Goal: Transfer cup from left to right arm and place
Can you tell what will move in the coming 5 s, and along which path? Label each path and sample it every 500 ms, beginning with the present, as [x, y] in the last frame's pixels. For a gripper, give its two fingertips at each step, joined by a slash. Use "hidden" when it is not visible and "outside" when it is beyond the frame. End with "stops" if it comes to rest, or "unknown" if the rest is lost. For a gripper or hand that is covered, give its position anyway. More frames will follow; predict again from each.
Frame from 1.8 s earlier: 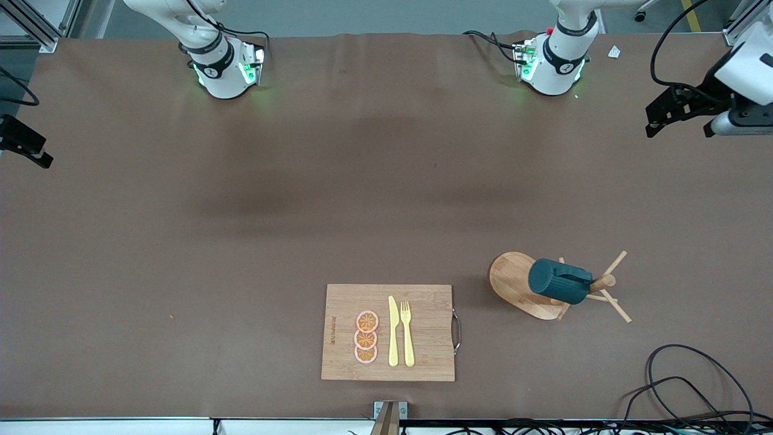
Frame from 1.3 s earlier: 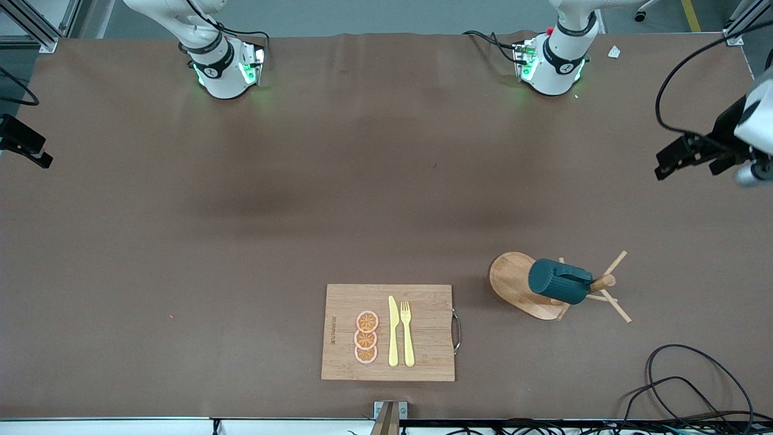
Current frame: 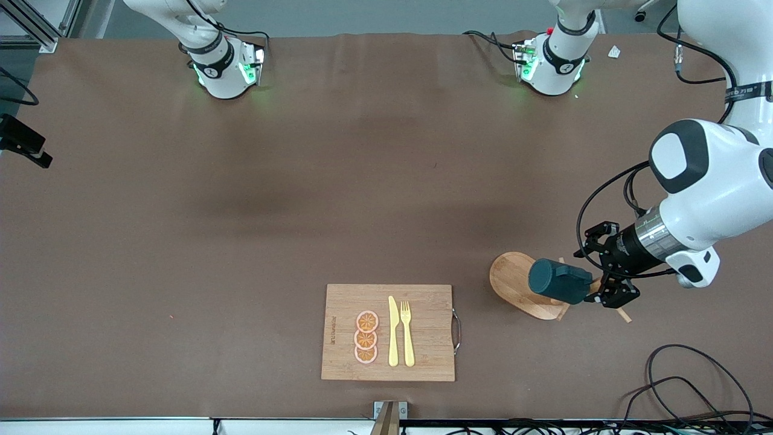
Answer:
dark teal cup: [559, 280] [559, 280] [559, 280] [559, 280] [524, 270] [487, 260] [440, 248] [396, 242] [384, 246] [377, 248] [376, 245]
robot's left gripper: [587, 299]/[577, 258] [574, 300]/[566, 260] [566, 299]/[560, 260] [562, 298]/[556, 262] [552, 297]/[548, 263] [496, 281]/[501, 249] [420, 247]/[441, 225] [379, 241]/[406, 230] [364, 250]/[392, 245] [363, 246]/[391, 244] [360, 233]/[391, 231]

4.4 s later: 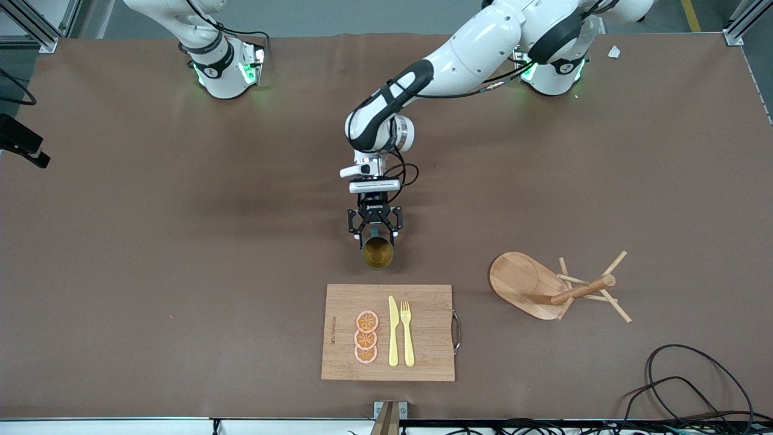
robot's left gripper: [363, 249]/[391, 247] [362, 237]/[390, 235] [355, 212]/[385, 206] [338, 176]/[367, 164] [360, 169]/[389, 147] [449, 202]/[480, 174] [550, 240]/[584, 212] [641, 229]/[685, 210] [682, 168]/[735, 160] [652, 143]/[703, 138] [645, 146]/[697, 146]
robot's right gripper: outside/[46, 164] outside/[44, 164] outside/[42, 164] outside/[45, 163] [45, 183]/[92, 186] [169, 207]/[209, 217] [311, 233]/[344, 249] [362, 239]/[390, 256] [374, 242]/[395, 254] [380, 252]/[382, 253] [335, 256]/[337, 256]

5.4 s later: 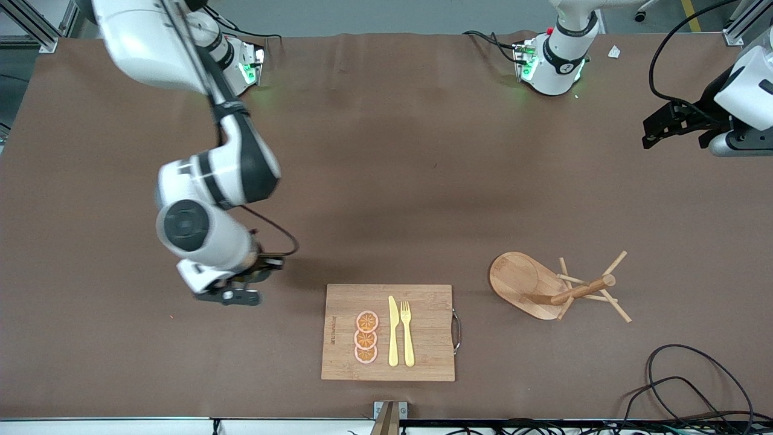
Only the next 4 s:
dark teal cup: [245, 268] [167, 283] stops
robot's left gripper: [646, 145]/[698, 144] [650, 142]/[702, 141] [648, 142]/[700, 141] [647, 143]/[698, 141] [652, 143]/[705, 141] [660, 142]/[713, 139] [673, 140]/[728, 136] [680, 138]/[735, 133] [667, 132]/[722, 130]
robot's right gripper: [261, 267]/[263, 267] [174, 281]/[176, 280] [176, 280]/[179, 279] [153, 284]/[178, 278] [69, 262]/[114, 254] [0, 181]/[53, 182] outside/[49, 160] outside/[35, 157] outside/[33, 157]

